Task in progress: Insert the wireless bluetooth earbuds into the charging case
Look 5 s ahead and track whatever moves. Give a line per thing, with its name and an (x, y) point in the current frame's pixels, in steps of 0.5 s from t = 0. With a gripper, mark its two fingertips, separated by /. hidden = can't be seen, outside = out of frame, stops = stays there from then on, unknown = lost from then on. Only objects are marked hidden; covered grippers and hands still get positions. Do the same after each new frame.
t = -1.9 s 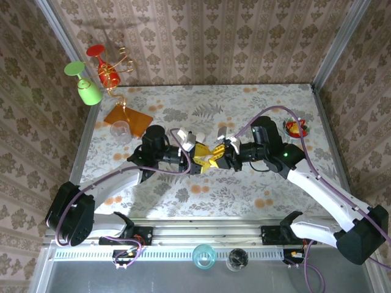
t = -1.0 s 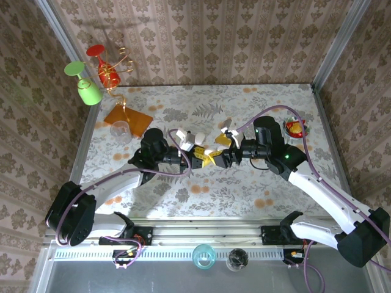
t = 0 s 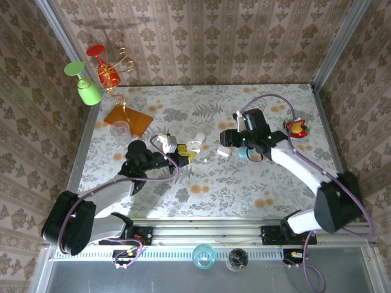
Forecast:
white earbud: hidden hidden hidden hidden hidden hidden hidden hidden (238, 178) (235, 175) (228, 168)
robot's right gripper: (223, 137)/(235, 136) (226, 132)/(236, 135) (224, 127)/(234, 128) (226, 134)/(233, 134) (230, 134)/(231, 134) (232, 146)/(234, 146) (232, 164)/(235, 164) (233, 172)/(242, 172) (233, 173)/(243, 170) (235, 177)/(241, 175) (236, 177)/(240, 176)

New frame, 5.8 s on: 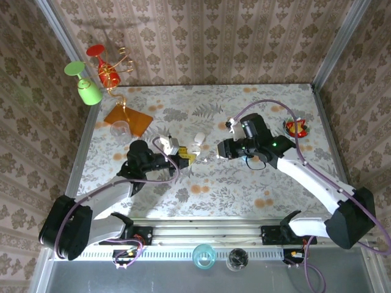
round white charging case: (194, 150) (189, 142) (174, 133) (168, 134) (165, 135) (161, 136) (162, 136) (165, 138) (175, 141) (187, 142) (197, 142)
white earbud: (218, 156) (212, 172) (210, 173) (210, 173) (210, 173) (210, 174) (210, 175) (210, 175) hidden hidden hidden
robot's left gripper: (194, 154)/(195, 156) (191, 145)/(192, 147) (174, 138)/(176, 140) (167, 140)/(169, 141) (163, 141)/(165, 143) (163, 142)/(165, 143) (163, 142)/(165, 143) (164, 143)/(165, 144) (180, 150)/(182, 152) (194, 147)/(195, 149) (198, 147)/(199, 149)
robot's right gripper: (217, 149)/(221, 148) (214, 144)/(219, 143) (210, 166)/(220, 164) (204, 171)/(214, 167) (206, 180)/(215, 175) (204, 171)/(213, 167) (208, 173)/(214, 170) (210, 172)/(214, 170) (209, 150)/(212, 149) (204, 138)/(207, 137) (203, 139)/(207, 138)

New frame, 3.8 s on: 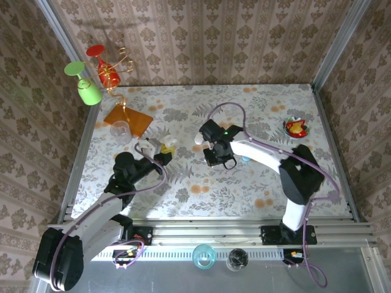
round white charging case: (170, 141) (182, 142) (195, 142) (197, 142) (197, 142) (197, 142) (197, 142) (183, 133) (172, 132) (170, 136) (173, 138)
white earbud: hidden hidden hidden hidden hidden hidden hidden (180, 134) (172, 134) (170, 138) (173, 140)
robot's left gripper: (171, 146)/(173, 148) (189, 148)/(190, 150) (198, 148)/(199, 150) (198, 147)/(199, 149) (198, 147)/(199, 149) (198, 147)/(200, 149) (198, 148)/(200, 149) (187, 138)/(188, 140) (173, 137)/(175, 139) (172, 141)/(174, 143) (174, 143)/(176, 144)
robot's right gripper: (211, 162)/(215, 161) (205, 138)/(209, 138) (203, 138)/(207, 137) (202, 138)/(206, 137) (200, 138)/(204, 137) (200, 140)/(204, 139) (195, 143)/(204, 140) (204, 139)/(216, 137) (198, 152)/(208, 150) (196, 155)/(206, 153) (199, 160)/(208, 158)

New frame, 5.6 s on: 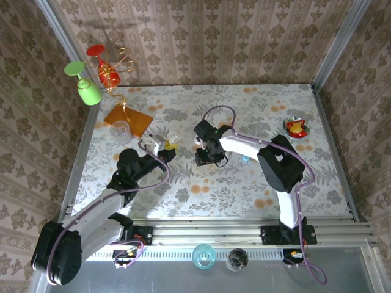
round white charging case: (173, 138) (173, 138) (173, 138) (173, 138) (175, 139) (180, 143) (182, 145) (185, 147) stops
white earbud: (173, 140) (173, 140) (173, 140) (174, 140) (176, 141) (180, 144) hidden hidden hidden hidden (186, 149)
white earbud: hidden hidden (203, 165) (205, 165) hidden hidden hidden hidden hidden hidden (185, 146)
robot's left gripper: (175, 143)/(177, 144) (175, 143)/(177, 144) (175, 143)/(177, 144) (175, 143)/(176, 144) (176, 144)/(178, 146) (181, 149)/(183, 150) (188, 150)/(189, 152) stops
robot's right gripper: (200, 163)/(209, 162) (201, 162)/(210, 161) (203, 162)/(210, 161) (204, 162)/(209, 161) (205, 156)/(208, 155) (201, 138)/(204, 136) (185, 141)/(188, 138) (184, 144)/(186, 141) (184, 144)/(187, 141) (183, 149)/(186, 143) (187, 140)/(194, 131)

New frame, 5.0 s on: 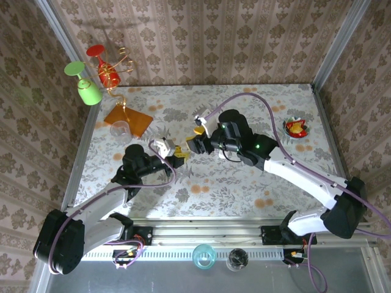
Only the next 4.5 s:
round white charging case: (186, 147) (192, 153) (192, 153) (186, 159) (184, 162) stops
robot's left gripper: (187, 151)/(189, 153) (191, 155)/(192, 158) (191, 156)/(192, 158) (183, 159)/(184, 160) (182, 164)/(183, 164) (173, 165)/(184, 163) (149, 138)/(170, 144) (127, 138)/(149, 141) (118, 138)/(139, 139) (119, 137)/(140, 138)
robot's right gripper: (187, 140)/(195, 131) (187, 142)/(197, 135) (192, 149)/(200, 141) (203, 164)/(213, 151) (201, 166)/(210, 153) (206, 162)/(217, 151) (241, 136)/(262, 131) (266, 137)/(288, 138) (260, 139)/(280, 139) (259, 137)/(280, 137)

